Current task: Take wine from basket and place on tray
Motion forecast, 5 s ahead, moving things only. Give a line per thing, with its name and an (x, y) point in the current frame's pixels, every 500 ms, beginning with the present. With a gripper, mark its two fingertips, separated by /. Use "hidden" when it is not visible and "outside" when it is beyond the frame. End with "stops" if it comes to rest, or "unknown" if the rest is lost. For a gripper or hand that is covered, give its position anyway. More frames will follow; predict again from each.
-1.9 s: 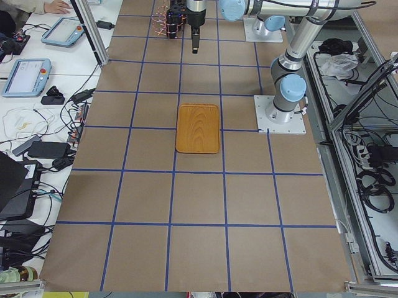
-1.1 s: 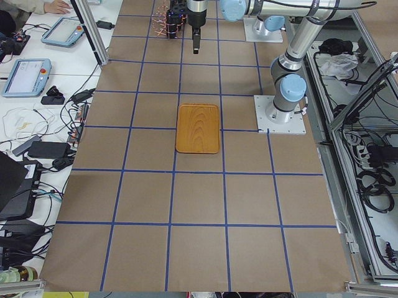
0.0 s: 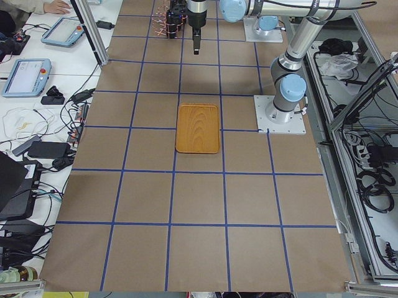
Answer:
dark wine bottle: (177, 18) (177, 18) (177, 17) (177, 14) (177, 11) (177, 7) (177, 3) (184, 17) (189, 32) (190, 41) (191, 44)
robot's left gripper: (196, 55)/(196, 42) (196, 55)/(196, 42) (196, 55)/(196, 43) (196, 55)/(196, 43) (196, 55)/(196, 43) (196, 55)/(196, 43) (196, 56)/(195, 44) (195, 64)/(193, 52) (195, 68)/(192, 56) stops
robot's right gripper: outside outside (176, 1)/outside outside outside outside outside outside (191, 14)/(193, 11) (192, 25)/(194, 22) (192, 28)/(194, 25)

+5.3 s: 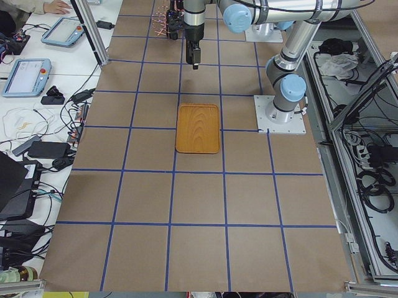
dark wine bottle: (191, 46) (191, 50) (191, 54) (191, 59) stops
robot's left gripper: (195, 69)/(192, 57) (195, 70)/(192, 58) (196, 70)/(192, 58) (196, 70)/(192, 58) (196, 70)/(192, 58) (195, 71)/(191, 59) (194, 71)/(191, 59) (193, 68)/(190, 56) (190, 56)/(190, 44) (189, 45)/(192, 34) (187, 43)/(190, 32)
robot's right gripper: (192, 29)/(194, 26) (191, 34)/(194, 31) (191, 41)/(193, 37) (192, 47)/(194, 43) (192, 47)/(195, 44) (193, 47)/(195, 44) (191, 48)/(196, 40) (186, 35)/(192, 26) (183, 12)/(186, 3) outside outside

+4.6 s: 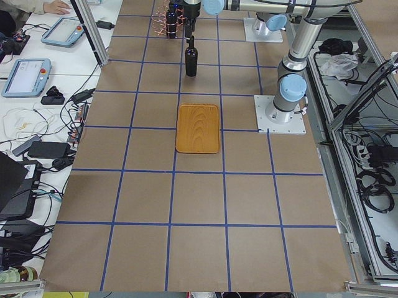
dark wine bottle: (191, 59) (191, 59) (191, 59) (191, 59) (191, 59) (191, 59) (185, 65) (180, 71) (177, 80) (185, 101) (188, 109)
robot's left gripper: (189, 44)/(192, 33) (186, 43)/(190, 32) (185, 46)/(189, 36) (187, 49)/(191, 40) (189, 49)/(192, 44) (189, 48)/(191, 44) (189, 46)/(190, 42) (179, 49)/(181, 45) (175, 69)/(177, 64) (184, 93)/(186, 88) (187, 101)/(189, 96)

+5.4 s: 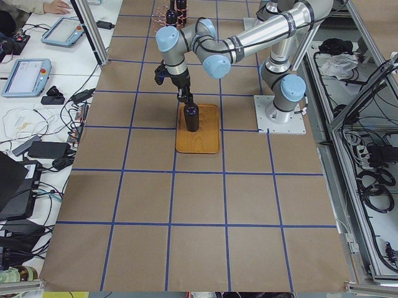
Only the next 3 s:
robot's left gripper: (188, 104)/(189, 98) (189, 103)/(191, 90) (186, 80)/(186, 66) (185, 56)/(185, 44) (186, 49)/(186, 37) (190, 48)/(190, 36) (192, 49)/(192, 36)

